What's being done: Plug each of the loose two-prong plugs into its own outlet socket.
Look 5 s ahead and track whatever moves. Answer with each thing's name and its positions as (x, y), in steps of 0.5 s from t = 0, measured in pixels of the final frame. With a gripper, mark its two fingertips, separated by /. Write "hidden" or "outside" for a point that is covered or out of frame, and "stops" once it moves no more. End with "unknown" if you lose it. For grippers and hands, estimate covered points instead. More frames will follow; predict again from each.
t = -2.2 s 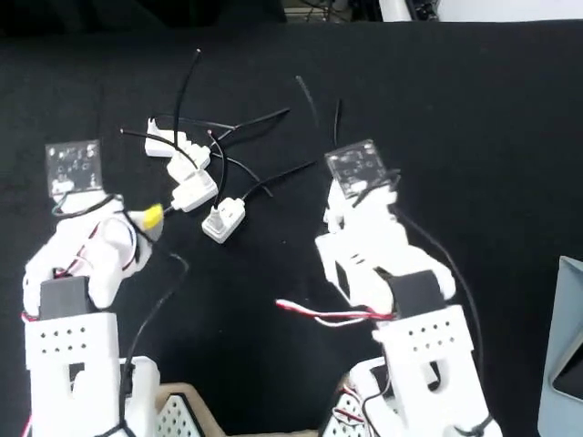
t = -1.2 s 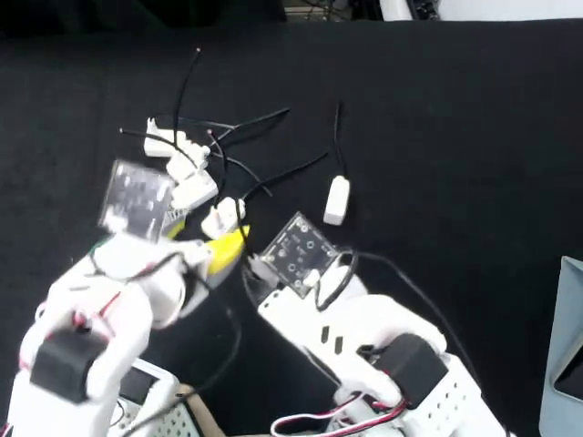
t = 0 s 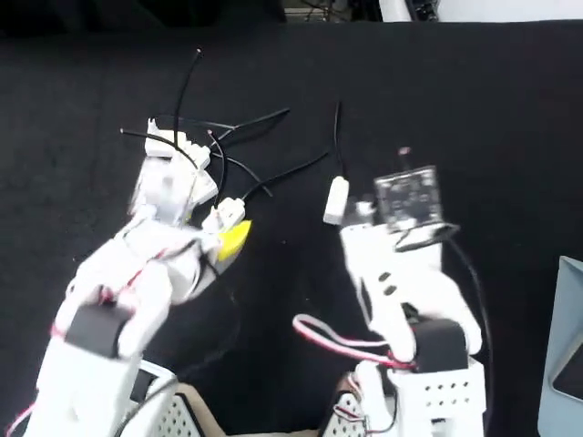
white outlet socket with black cord: (337, 198) (337, 198) (337, 198) hidden hidden hidden hidden (210, 288) stops
white two-prong plug with black cord: (364, 209) (431, 196) (434, 198) (430, 199) (427, 199) (419, 201) (391, 211) (363, 221) (280, 255) (198, 290) (197, 286)
left gripper: (193, 206)/(251, 221) (251, 180)/(308, 206) (296, 173)/(343, 188) (287, 196)/(325, 213) (277, 220)/(307, 238) (260, 240)/(284, 259) (213, 249)/(241, 264) (167, 258)/(199, 269) (126, 264)/(165, 267) (86, 269)/(132, 264) (86, 270)/(133, 265)
right gripper: (352, 200)/(372, 198) (420, 182)/(439, 186) (423, 185)/(442, 188) (419, 185)/(439, 189) (416, 186)/(435, 189) (408, 189)/(427, 192) (377, 202)/(397, 202) (347, 215)/(368, 213) (266, 255)/(284, 246) (185, 295)/(200, 280) (183, 291)/(198, 277)

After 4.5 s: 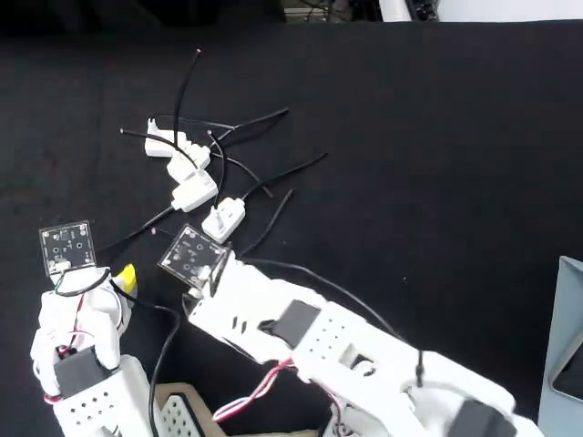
white outlet socket with black cord: (210, 288) (210, 288) (210, 288) (209, 287) (209, 287) (214, 283) (226, 277) (234, 281) (234, 281) (228, 276) (218, 269)
white two-prong plug with black cord: (198, 290) (197, 286) (196, 284) (193, 285) hidden hidden hidden hidden hidden (201, 275) (186, 269)
left gripper: (86, 269)/(132, 264) (86, 270)/(133, 265) (86, 270)/(133, 266) (86, 270)/(133, 266) (86, 270)/(133, 265) (86, 271)/(134, 266) (88, 270)/(137, 266) (96, 265)/(145, 263) stops
right gripper: (185, 295)/(200, 280) (183, 291)/(198, 277) (181, 288)/(197, 275) (179, 291)/(195, 277) (177, 295)/(194, 281) (184, 296)/(200, 281) (198, 292)/(210, 276) (207, 294)/(218, 277) (210, 292)/(220, 274) (209, 291)/(218, 267) (191, 283)/(200, 260)

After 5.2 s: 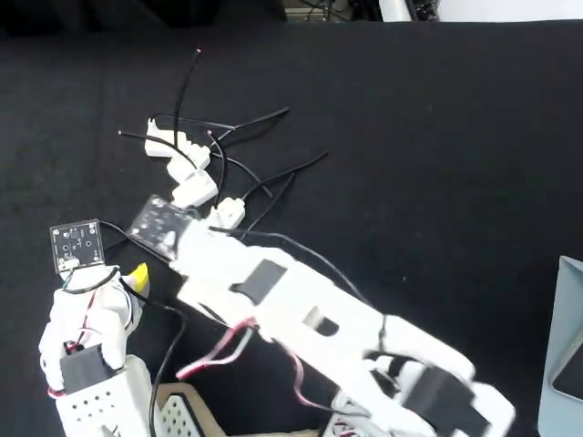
white outlet socket with black cord: (214, 266) (214, 266) (214, 266) (214, 266) (214, 266) hidden (248, 313) stops
white two-prong plug with black cord: (180, 267) (180, 275) (183, 282) (186, 289) (186, 290) hidden hidden hidden (216, 282) (242, 267) (269, 251)
left gripper: (96, 265)/(145, 263) (98, 267)/(147, 266) (98, 267)/(147, 266) (98, 267)/(147, 266) (97, 267)/(145, 265) (87, 267)/(138, 263) (73, 258)/(129, 249) (109, 247)/(165, 239) (146, 237)/(200, 230) (159, 237)/(214, 239) (172, 238)/(228, 249)
right gripper: (183, 280)/(193, 258) (169, 282)/(183, 261) (173, 289)/(187, 269) (178, 295)/(190, 278) (179, 293)/(191, 278) (179, 275)/(191, 259) (202, 290)/(215, 274) (209, 294)/(222, 277) (216, 297)/(229, 280) (237, 276)/(252, 262) (258, 256)/(276, 244)

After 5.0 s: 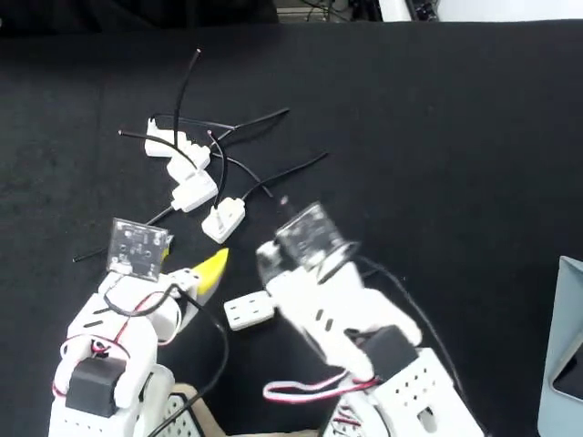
white outlet socket with black cord: (251, 310) (251, 310) (251, 310) (240, 268) (240, 268) (240, 268) (241, 266) (242, 269) (242, 269) (250, 276) (257, 282)
white two-prong plug with black cord: (269, 251) (312, 224) (325, 218) (325, 218) (325, 220) (325, 220) (325, 220) (325, 220) (325, 220) (298, 240) (271, 259)
left gripper: (172, 238)/(228, 249) (212, 274)/(247, 309) (234, 288)/(254, 321) (224, 262)/(241, 290) (217, 256)/(249, 282) (231, 252)/(256, 295) (239, 249)/(257, 283) (236, 255)/(257, 285) (217, 249)/(251, 267) (185, 254)/(222, 267) (152, 259)/(193, 268)
right gripper: (258, 256)/(276, 244) (302, 225)/(322, 219) (316, 218)/(336, 213) (316, 218)/(336, 213) (315, 221)/(335, 216) (315, 221)/(335, 216) (315, 221)/(335, 216) (315, 221)/(335, 216) (315, 221)/(335, 216) (288, 242)/(307, 234) (261, 263)/(279, 252)

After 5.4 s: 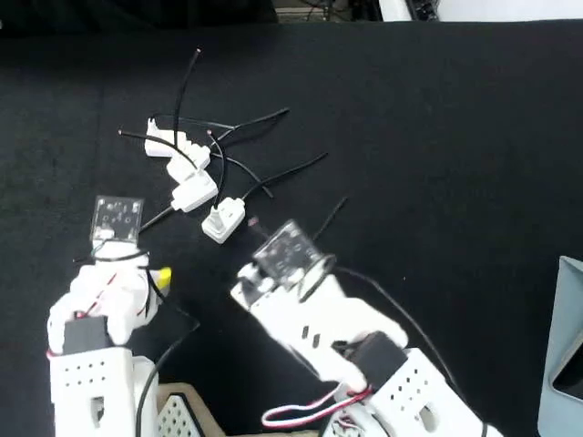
white outlet socket with black cord: (263, 287) (263, 287) (263, 287) (264, 286) (266, 285) (273, 253) (271, 209) (261, 172) (253, 161) (250, 157) (250, 157)
white two-prong plug with black cord: (250, 274) (245, 278) (240, 281) (242, 285) (249, 295) (257, 263) (255, 215) (246, 176) (232, 153) (227, 149) (227, 149)
left gripper: (127, 263)/(170, 269) (123, 264)/(169, 269) (119, 265)/(167, 269) (119, 266)/(167, 271) (120, 267)/(168, 271) (120, 267)/(168, 271) (120, 267)/(168, 271) (120, 267)/(168, 271) (120, 267)/(168, 271) (120, 268)/(161, 273) (123, 267)/(139, 270)
right gripper: (240, 280)/(256, 267) (235, 283)/(251, 270) (230, 286)/(247, 273) (235, 292)/(251, 278) (245, 302)/(259, 287) (254, 270)/(268, 256) (251, 221)/(267, 208) (241, 181)/(258, 169) (241, 178)/(263, 160) (262, 202)/(288, 186) (302, 246)/(321, 239)

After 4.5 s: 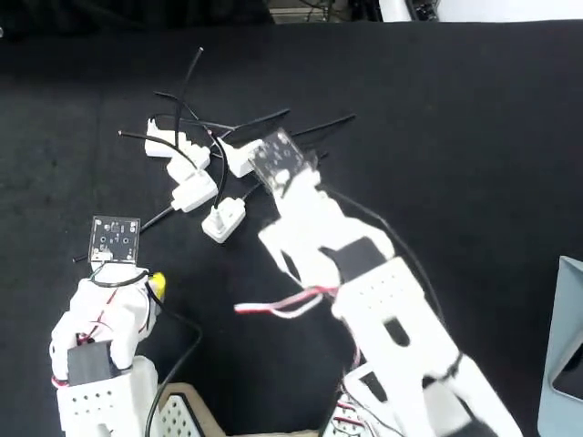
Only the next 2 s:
left gripper: (120, 268)/(161, 273) (123, 267)/(139, 270) (150, 271)/(161, 275) stops
right gripper: (262, 202)/(288, 186) (302, 246)/(321, 239) (313, 265)/(326, 261) (319, 290)/(331, 286) (322, 300)/(333, 295)

